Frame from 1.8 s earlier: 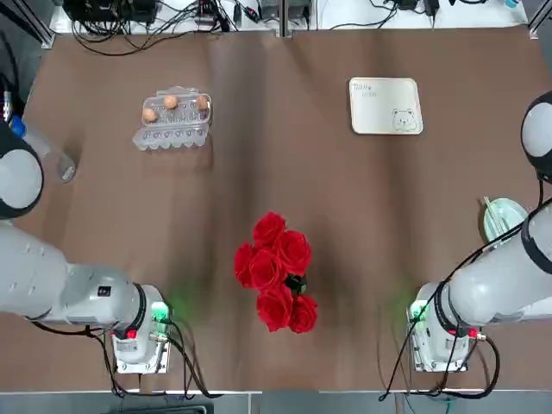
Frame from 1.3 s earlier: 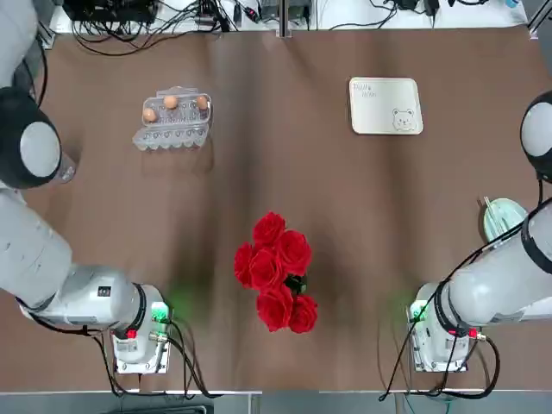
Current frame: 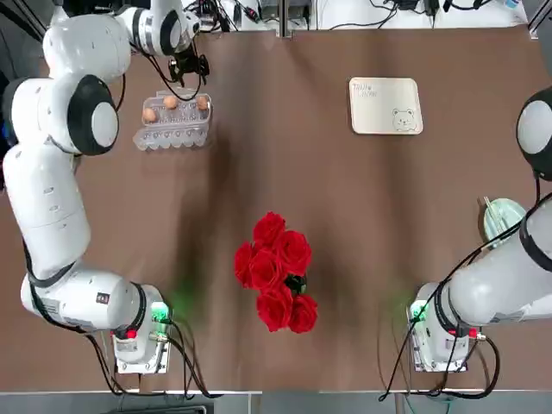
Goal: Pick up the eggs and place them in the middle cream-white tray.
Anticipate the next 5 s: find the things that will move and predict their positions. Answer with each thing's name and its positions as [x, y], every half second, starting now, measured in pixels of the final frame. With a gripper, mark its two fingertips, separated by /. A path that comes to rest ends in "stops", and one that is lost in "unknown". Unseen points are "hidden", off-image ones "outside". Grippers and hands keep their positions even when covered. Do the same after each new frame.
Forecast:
brown egg: [202, 103] [202, 103] [201, 103] [199, 102] [198, 103] [198, 81] [245, 90] [283, 110] [293, 124] stops
left gripper: [183, 86]/[205, 84] [188, 98]/[208, 96] [191, 108]/[207, 105] [191, 107]/[206, 104] [193, 108]/[205, 104] [193, 88]/[206, 85] [240, 96]/[253, 93] [279, 116]/[291, 113] [288, 129]/[300, 126] [287, 125]/[303, 119] [285, 121]/[306, 113]
right gripper: [446, 11]/[475, 9] [441, 16]/[469, 13] [441, 16]/[469, 13] [441, 16]/[469, 13] [441, 16]/[469, 13] [441, 16]/[469, 13] [441, 16]/[469, 13] [441, 16]/[469, 14] [440, 18]/[468, 15] [431, 25]/[459, 21] [423, 32]/[450, 28]

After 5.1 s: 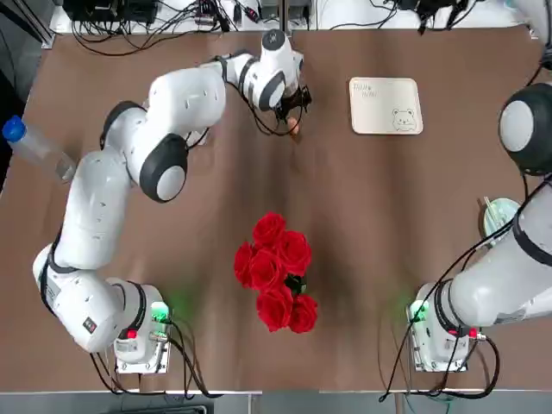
brown egg: [292, 126] [291, 127] [291, 128] [291, 128] [291, 128] [291, 128] [291, 128] [290, 129] [292, 129] [320, 111] [368, 84]
left gripper: [285, 120]/[307, 111] [239, 76]/[265, 67] [194, 61]/[221, 53] [159, 70]/[186, 62] [147, 84]/[170, 73] [152, 97]/[171, 85] [156, 105]/[174, 93] [160, 109]/[176, 97] [162, 107]/[174, 97] stops
right gripper: [421, 34]/[448, 29] [385, 53]/[409, 50] [335, 70]/[359, 70] [295, 96]/[318, 97] [286, 119]/[307, 119] [282, 127]/[302, 127] [281, 129]/[299, 129] [283, 130]/[298, 130] [285, 131]/[298, 130] [312, 115]/[326, 112] [361, 87]/[375, 82]

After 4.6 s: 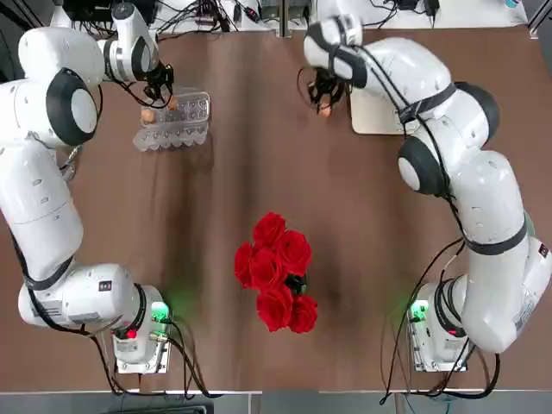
brown egg: [325, 108] [379, 78] [415, 80] [420, 90] [413, 96] stops
brown egg: [171, 103] [172, 105] [170, 102] [168, 95] [188, 82] [243, 88] [283, 114] [285, 124] [285, 127] [287, 131] [288, 133]
left gripper: [164, 103]/[172, 95] [165, 104]/[174, 96] [166, 106]/[177, 96] [164, 101]/[176, 93] [183, 88]/[196, 80] [237, 93]/[249, 84] [278, 120]/[288, 110] [280, 131]/[291, 121] [279, 130]/[290, 119] [270, 115]/[285, 100] [246, 99]/[262, 81]
right gripper: [317, 111]/[332, 109] [371, 80]/[386, 75] [406, 84]/[422, 76] [412, 94]/[427, 87] [406, 99]/[420, 92] [403, 99]/[418, 93] stops

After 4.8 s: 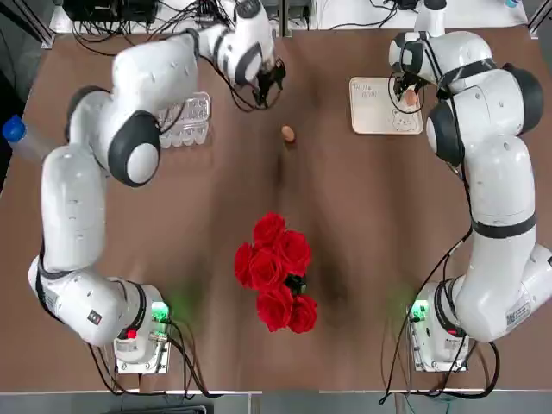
brown egg: hidden [147, 116] [147, 116] [148, 116] [148, 116] [148, 116] [148, 116] [143, 104] [141, 92] [157, 79] [172, 69]
left gripper: [265, 106]/[282, 88] [218, 87]/[233, 70] [180, 90]/[192, 72] [151, 99]/[161, 80] [147, 110]/[157, 93] [142, 121]/[153, 106] [146, 122]/[154, 108] [140, 109]/[148, 96] [139, 97]/[146, 84] [154, 85]/[161, 71] [169, 76]/[175, 61]
right gripper: [399, 100]/[417, 93] [401, 99]/[419, 92] [389, 88]/[408, 80] [369, 80]/[390, 71] [332, 93]/[353, 86] [295, 105]/[316, 101] [285, 120]/[305, 116] [285, 129]/[302, 123] [285, 136]/[300, 128] stops

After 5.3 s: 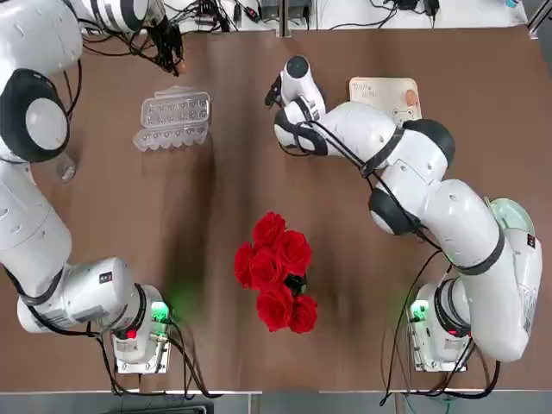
brown egg: hidden hidden hidden [330, 98] [354, 84] [369, 84] [383, 84] [391, 86] [390, 90] stops
brown egg: [179, 67] [185, 68] [197, 66] [223, 73] [256, 88] [269, 101] [283, 114] [292, 120] [293, 116] stops
left gripper: [177, 76]/[183, 60] [182, 77]/[188, 61] [194, 76]/[200, 59] [219, 82]/[226, 66] [251, 97]/[258, 81] [265, 110]/[272, 94] [279, 123]/[286, 106] [286, 125]/[293, 106] [282, 111]/[290, 85] [279, 103]/[289, 72] outside
right gripper: [286, 136]/[298, 129] [286, 136]/[298, 129] [295, 127]/[308, 119] [320, 106]/[335, 96] [344, 91]/[359, 81] [358, 91]/[373, 81] [373, 91]/[387, 80] [381, 93]/[396, 82] [381, 96]/[395, 86] stops

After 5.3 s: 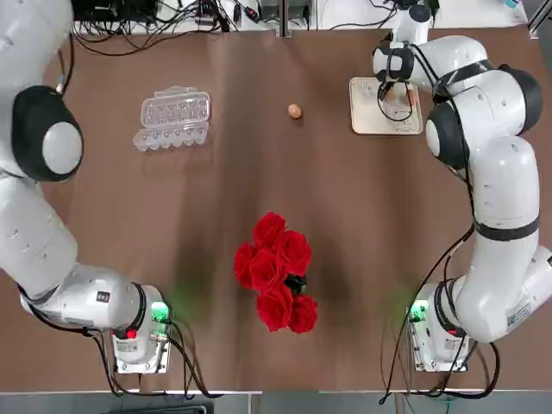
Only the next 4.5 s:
right gripper: [381, 98]/[394, 88] [380, 100]/[394, 87] [379, 102]/[395, 85] [379, 103]/[396, 83] [379, 100]/[396, 80] [372, 94]/[388, 76] [331, 95]/[348, 77] [304, 111]/[320, 93] [288, 120]/[303, 103] [288, 121]/[303, 106]

